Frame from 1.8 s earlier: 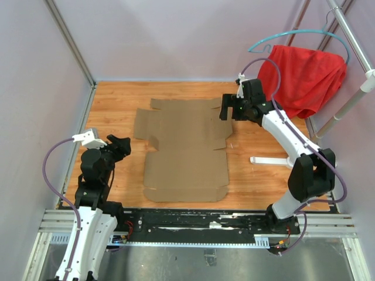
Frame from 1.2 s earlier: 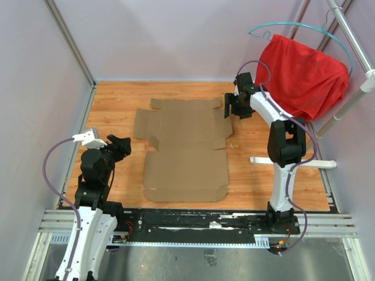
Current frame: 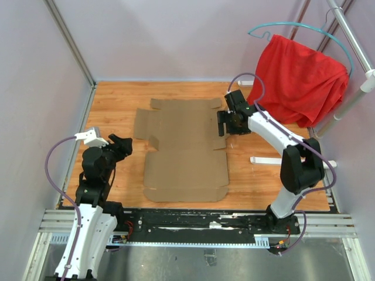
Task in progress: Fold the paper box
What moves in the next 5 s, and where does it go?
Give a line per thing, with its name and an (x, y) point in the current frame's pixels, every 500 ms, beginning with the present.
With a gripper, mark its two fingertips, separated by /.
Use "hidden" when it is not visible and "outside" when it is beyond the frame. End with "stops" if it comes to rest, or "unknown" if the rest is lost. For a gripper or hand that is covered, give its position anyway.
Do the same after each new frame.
robot's left gripper: (120, 143)/(131, 138) (120, 143)/(131, 139) (121, 144)/(131, 139) (121, 144)/(132, 139) (122, 144)/(132, 139) (123, 144)/(133, 139) (125, 144)/(134, 139) (133, 141)/(136, 138) (135, 132)/(136, 131) (135, 136)/(136, 135) (144, 137)/(144, 137)
robot's right gripper: (222, 135)/(239, 134) (215, 145)/(229, 145) (213, 146)/(221, 146) (208, 140)/(215, 138) (201, 144)/(207, 141) (201, 144)/(207, 141) (204, 141)/(217, 136) (211, 140)/(216, 139) (214, 139)/(218, 139) (220, 140)/(224, 140) (216, 137)/(219, 137)

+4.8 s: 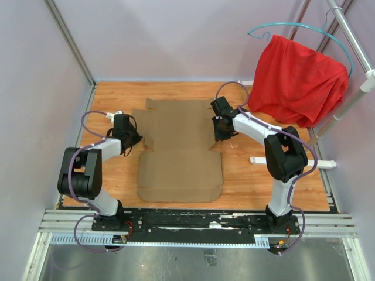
brown cardboard box blank: (179, 150) (179, 150) (179, 150) (179, 150) (179, 150) (179, 150) (179, 150) (182, 151) (195, 154) (200, 162) (200, 166)
robot's left gripper: (140, 137)/(140, 137) (151, 138)/(151, 138) (162, 137)/(162, 137) (151, 113)/(157, 111) (142, 90)/(149, 87) (139, 98)/(146, 95) (139, 100)/(147, 97) (140, 99)/(147, 97) (138, 91)/(146, 88) (142, 104)/(150, 100) (154, 112)/(161, 109)
robot's right gripper: (218, 140)/(221, 140) (207, 139)/(209, 139) (203, 141)/(206, 140) (204, 121)/(218, 118) (209, 90)/(223, 90) (207, 99)/(219, 100) (206, 104)/(217, 104) (210, 102)/(210, 102) (217, 97)/(217, 97) (219, 103)/(220, 103) (218, 112)/(219, 112)

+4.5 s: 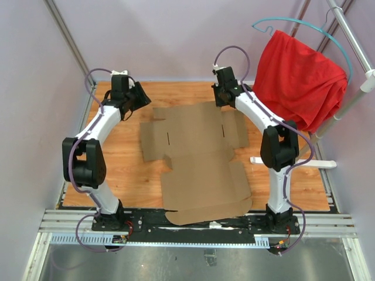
robot's left gripper: (143, 104)/(150, 100) (154, 112)/(161, 109) (158, 115)/(165, 112) (156, 117)/(162, 115) (163, 119)/(169, 117) (172, 107)/(178, 105) (170, 109)/(177, 107) (160, 118)/(169, 116) (164, 118)/(171, 116) (173, 112)/(181, 110) (176, 113)/(183, 111)
robot's right gripper: (219, 103)/(220, 103) (219, 112)/(219, 112) (220, 113)/(220, 113) (225, 112)/(225, 112) (224, 112)/(225, 112) (219, 113)/(224, 113) (218, 113)/(225, 113) (218, 114)/(230, 114) (218, 115)/(230, 114) (218, 116)/(228, 116) (216, 116)/(227, 116)

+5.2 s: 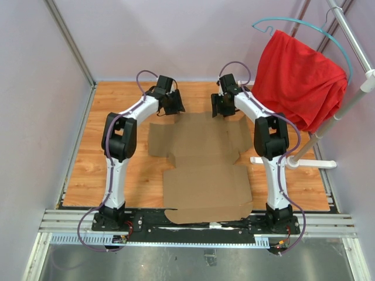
brown cardboard box blank: (202, 167) (202, 167) (202, 167) (202, 167) (202, 167) (202, 167) (203, 169) (203, 159) (202, 147) stops
robot's left gripper: (177, 113)/(185, 110) (180, 113)/(187, 110) (181, 114)/(188, 112) (176, 108)/(184, 106) (172, 107)/(180, 105) (171, 109)/(178, 107) (171, 103)/(180, 101) (171, 84)/(182, 86) (172, 80)/(183, 85) (189, 85)/(199, 95) (190, 89)/(200, 100)
robot's right gripper: (213, 117)/(224, 116) (212, 115)/(222, 115) (208, 117)/(218, 116) (215, 112)/(227, 111) (223, 110)/(232, 109) (224, 112)/(230, 111) (228, 113)/(228, 113) (232, 111)/(233, 111) (230, 98)/(231, 98) (231, 100)/(231, 100) (231, 101)/(231, 101)

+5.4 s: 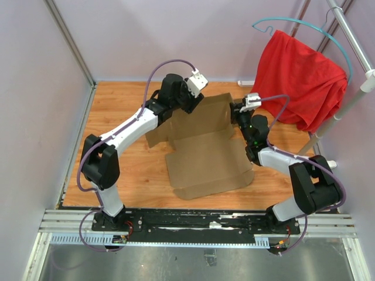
brown cardboard box blank: (203, 146) (204, 147) (204, 148) (201, 140) (200, 136) (200, 138) (200, 140) (200, 141) (201, 141) (201, 143) (201, 147)
robot's left gripper: (192, 95)/(199, 102) (196, 105)/(196, 105) (191, 110)/(191, 110) (187, 103)/(187, 103) (189, 103)/(189, 103) (190, 105)/(190, 105) (191, 110)/(191, 110) (191, 110)/(191, 110) (191, 110)/(191, 110) (191, 109)/(191, 109) (191, 113)/(191, 113)
robot's right gripper: (230, 103)/(231, 103) (233, 105)/(249, 103) (245, 111)/(261, 111) (239, 110)/(251, 108) (236, 108)/(246, 106) (232, 109)/(240, 107) (237, 115)/(237, 115) (232, 109)/(241, 106) (232, 108)/(232, 108) (232, 115)/(232, 115) (227, 125)/(227, 125)

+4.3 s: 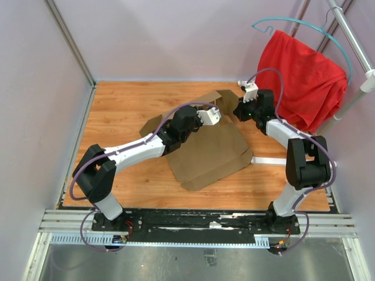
brown cardboard box blank: (202, 140) (201, 145) (201, 150) stops
robot's left gripper: (191, 109)/(191, 109) (191, 110)/(191, 110) (191, 121)/(191, 121) (191, 120)/(191, 120) (190, 120)/(190, 120) (192, 119)/(192, 119) (193, 118)/(193, 118) stops
robot's right gripper: (234, 112)/(234, 112) (228, 120)/(228, 120) (221, 131)/(222, 131) (216, 134)/(226, 129) (239, 112)/(247, 110) (228, 120)/(232, 116) (223, 120)/(226, 115) (216, 118)/(219, 113) (214, 117)/(218, 112) (214, 113)/(216, 111) (215, 111)/(215, 110)

